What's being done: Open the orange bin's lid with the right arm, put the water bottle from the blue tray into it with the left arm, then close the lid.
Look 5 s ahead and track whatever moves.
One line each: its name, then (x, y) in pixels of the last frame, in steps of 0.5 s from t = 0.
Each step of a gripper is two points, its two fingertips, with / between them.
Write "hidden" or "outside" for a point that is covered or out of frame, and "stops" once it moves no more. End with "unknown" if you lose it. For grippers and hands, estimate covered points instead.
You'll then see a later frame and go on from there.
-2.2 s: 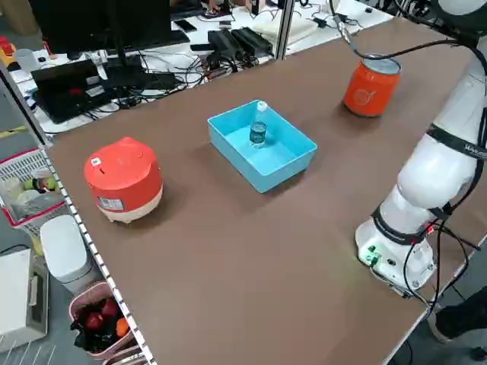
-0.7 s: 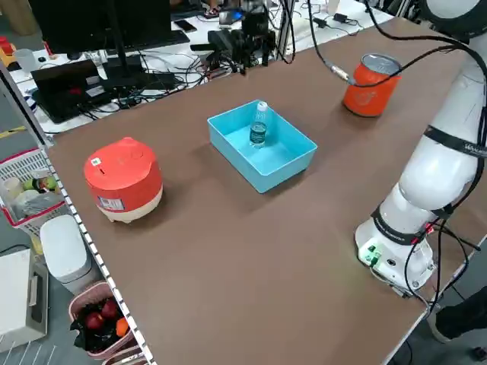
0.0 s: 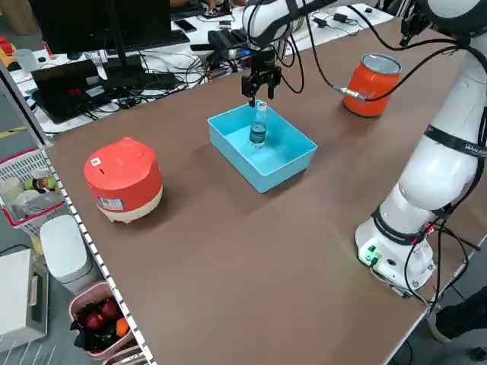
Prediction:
clear water bottle: (259, 125) (258, 125) (256, 124) (253, 120) (253, 103) (273, 82) (306, 60) (339, 38) (356, 40) (369, 48) (383, 56)
orange bin's silver lid: (381, 64) (381, 64) (381, 64) (381, 64) (381, 64) (383, 61) (386, 57) (390, 53) stops
left gripper: (252, 106)/(271, 99) (254, 111)/(268, 106) (256, 113)/(265, 110) (253, 106)/(263, 103) (254, 87)/(264, 84) (274, 66)/(283, 63) (307, 43)/(316, 40) (340, 21)/(348, 17) (357, 24)/(365, 21) (370, 33)/(377, 31) (383, 43)/(390, 40)
right gripper: (401, 46)/(404, 46) (391, 52)/(394, 53) (382, 58)/(385, 59) (374, 63)/(377, 64) (371, 63)/(374, 64) outside outside outside outside outside outside

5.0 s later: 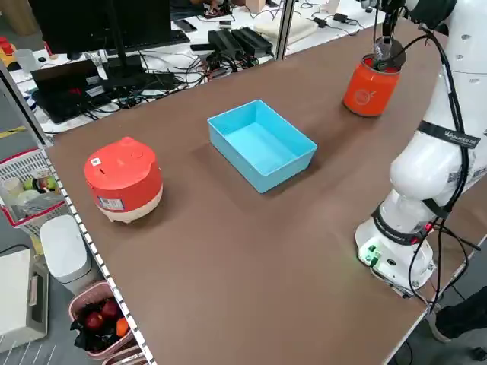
orange bin's silver lid: (390, 52) (390, 52) (390, 53) (389, 53) (389, 53) (385, 59) (382, 63) stops
left gripper: (383, 43)/(390, 40) (374, 35)/(390, 31) (347, 31)/(368, 25) (310, 29)/(330, 24) (273, 28)/(293, 22) (266, 23)/(286, 17) stops
right gripper: outside outside outside outside (390, 42)/(393, 43) (383, 53)/(386, 53) (378, 62)/(381, 62) (377, 64)/(380, 65) outside outside outside

